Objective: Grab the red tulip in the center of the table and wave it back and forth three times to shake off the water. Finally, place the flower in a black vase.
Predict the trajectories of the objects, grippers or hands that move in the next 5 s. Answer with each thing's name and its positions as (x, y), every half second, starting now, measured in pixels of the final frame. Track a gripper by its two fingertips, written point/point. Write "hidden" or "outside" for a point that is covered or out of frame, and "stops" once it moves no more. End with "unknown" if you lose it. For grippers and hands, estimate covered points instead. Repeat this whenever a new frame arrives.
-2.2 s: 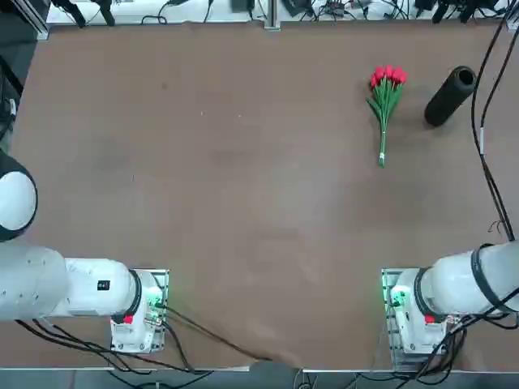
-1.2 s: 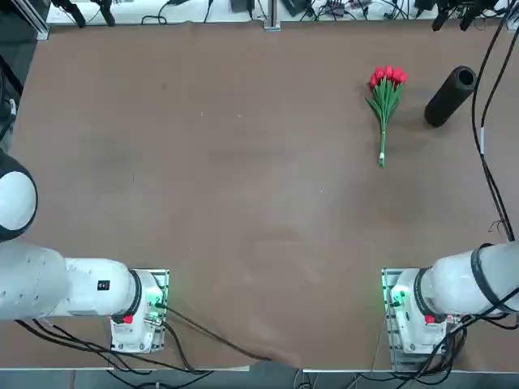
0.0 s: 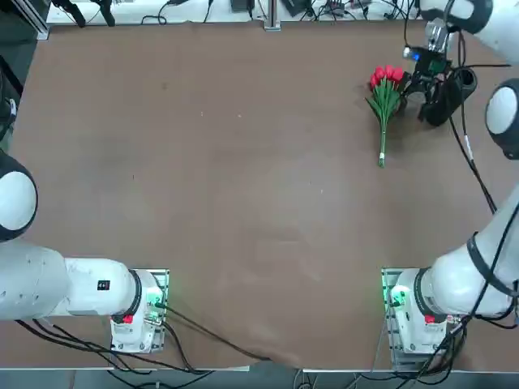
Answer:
red tulip bouquet: (385, 105) (385, 105) (385, 105) (385, 105) (385, 105) (386, 106) (387, 106) (387, 107) (388, 105) (392, 95) (399, 64)
right gripper: (399, 113)/(422, 119) (387, 114)/(409, 120) (375, 115)/(397, 122) (376, 117)/(397, 124) (376, 120)/(397, 125) (377, 122)/(396, 127) (380, 123)/(393, 127) (382, 125)/(391, 127) (384, 123)/(392, 125) (385, 112)/(393, 114) (390, 84)/(398, 87)

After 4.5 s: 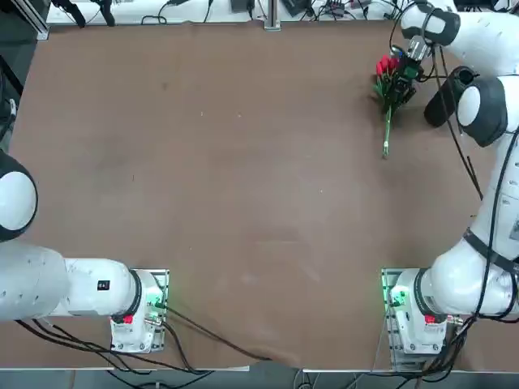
red tulip bouquet: (392, 95) (399, 64) (437, 28) (457, 10) hidden hidden hidden hidden hidden hidden (433, 8)
right gripper: (385, 112)/(393, 114) (390, 84)/(398, 87) outside outside outside outside outside outside outside outside outside

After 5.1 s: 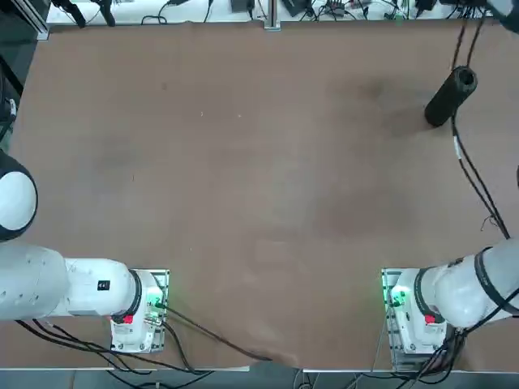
red tulip bouquet: (401, 8) (424, 8) (496, 10) (491, 9) (456, 8) (397, 11) (452, 10) (481, 15) (511, 19) (510, 25) (507, 32)

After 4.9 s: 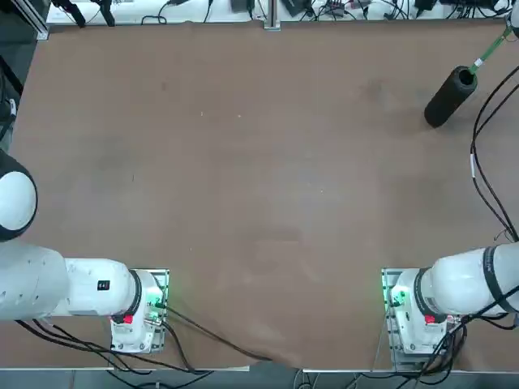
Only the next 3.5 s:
red tulip bouquet: (508, 31) (505, 37) (502, 43) (500, 47) (504, 51) (507, 55) stops
right gripper: outside (497, 42)/(504, 46) (491, 47)/(498, 51) (482, 51)/(496, 58) (476, 48)/(499, 57) (470, 43)/(497, 53) (463, 39)/(492, 48) (457, 36)/(489, 45)

